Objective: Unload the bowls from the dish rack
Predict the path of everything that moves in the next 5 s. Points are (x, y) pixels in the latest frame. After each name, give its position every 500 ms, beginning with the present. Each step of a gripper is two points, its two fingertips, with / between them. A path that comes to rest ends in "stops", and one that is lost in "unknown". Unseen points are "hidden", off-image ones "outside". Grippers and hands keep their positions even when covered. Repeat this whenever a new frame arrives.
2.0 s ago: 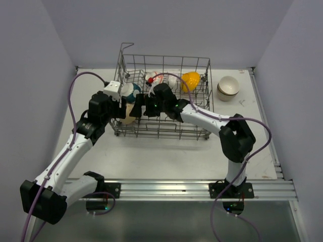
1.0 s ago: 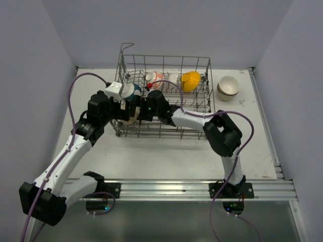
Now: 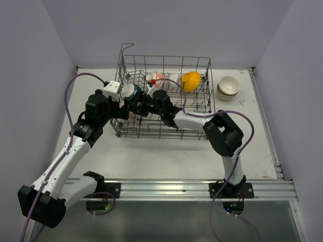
tan bowl: (128, 111) (128, 111) (128, 111) (129, 111) (129, 111) (130, 113) (131, 113) (132, 109) (134, 100) (165, 82) (209, 73)
robot's right gripper: (122, 108)/(130, 111) (120, 108)/(125, 110) (121, 113)/(127, 115) (119, 117)/(126, 117) (119, 117)/(122, 117) (120, 113)/(121, 113) (125, 115)/(125, 115) (127, 109)/(127, 109) (129, 98)/(129, 99) (150, 79)/(150, 79) (207, 68)/(207, 68)

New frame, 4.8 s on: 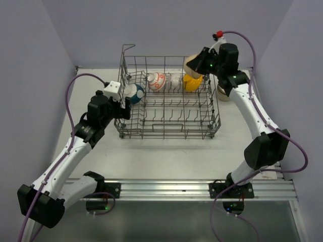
tan bowl: (193, 67) (228, 80) (229, 86) stops
robot's right gripper: (187, 64)/(188, 64) (220, 74)/(221, 74) (223, 82)/(223, 82) (223, 79)/(224, 79) (222, 82)/(223, 82) (222, 83)/(223, 83) (218, 84)/(225, 84) (216, 76)/(225, 78) (163, 75)/(178, 75) (135, 91)/(149, 94) (134, 92)/(146, 97)

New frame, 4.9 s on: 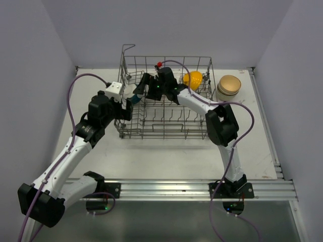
teal bowl with white dots: (134, 94) (133, 94) (132, 93) (130, 93) (129, 93) (129, 92) (131, 90) (133, 88) (156, 80) (195, 66) (223, 77)
robot's right gripper: (134, 92)/(146, 97) (132, 91)/(143, 96) (129, 90)/(138, 96) (128, 88)/(133, 94) (129, 90)/(132, 94) (128, 92)/(130, 94) (127, 92)/(128, 93) (128, 89)/(129, 90) (141, 73)/(141, 73) (188, 61)/(189, 62) (217, 68)/(218, 69)

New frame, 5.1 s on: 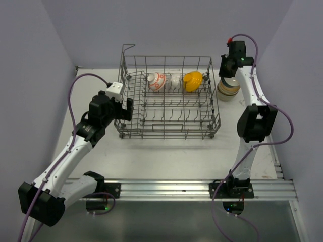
orange patterned bowl: (157, 81) (157, 81) (157, 81) (157, 81) (157, 81) (157, 81) (156, 83) (155, 87) stops
yellow bowl: (193, 81) (193, 81) (193, 81) (193, 81) (193, 81) (192, 82) (192, 84) (191, 89) stops
small white bowl: (175, 81) (175, 81) (175, 81) (175, 81) (175, 81) (175, 81) (174, 83) (174, 88) hidden hidden hidden
wire dish rack: (167, 98) (167, 98) (167, 98) (167, 98) (167, 98) (166, 99) (165, 101) (164, 105) stops
robot's left gripper: (115, 103)/(133, 108) (116, 104)/(134, 109) (116, 104)/(134, 109) (117, 104)/(134, 109) (114, 104)/(132, 108) (116, 104)/(130, 108) (113, 107)/(128, 110) (107, 114)/(126, 117) (96, 105)/(117, 105) (104, 96)/(123, 96) (105, 98)/(124, 99)
robot's right gripper: (221, 75)/(222, 75) (225, 79)/(226, 79) (221, 79)/(223, 79) (216, 78)/(224, 79) (214, 63)/(230, 68) (190, 93)/(204, 96) (188, 93)/(201, 95) (172, 98)/(185, 99) (166, 90)/(180, 93) (151, 84)/(165, 88) (150, 84)/(164, 88)

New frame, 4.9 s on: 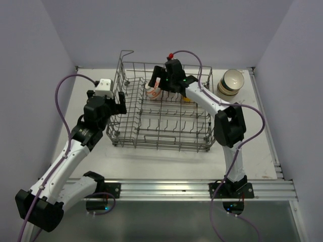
orange patterned bowl: (154, 89) (154, 89) (154, 89) (153, 89) (150, 88) (148, 87) (147, 87) (146, 85) (146, 84) (156, 77) (170, 70)
robot's right gripper: (149, 85)/(164, 88) (149, 86)/(164, 89) (148, 86)/(161, 89) (150, 84)/(159, 87) (151, 83)/(157, 86) (148, 81)/(153, 83) (147, 86)/(150, 87) (146, 85)/(147, 86) (145, 84)/(146, 84) (145, 80)/(145, 80) (162, 69)/(163, 69)

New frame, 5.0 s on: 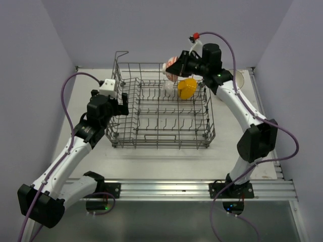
orange patterned bowl: (171, 69) (222, 91) (240, 117) (235, 122) (232, 122) (230, 119) stops
robot's right gripper: (167, 69)/(168, 69) (213, 87)/(214, 87) (231, 111)/(232, 111) (224, 119)/(226, 120) (219, 118)/(226, 121) (216, 115)/(231, 120) (210, 80)/(225, 83) (189, 84)/(203, 87) (184, 80)/(198, 83) (183, 81)/(195, 84) (184, 80)/(191, 84)

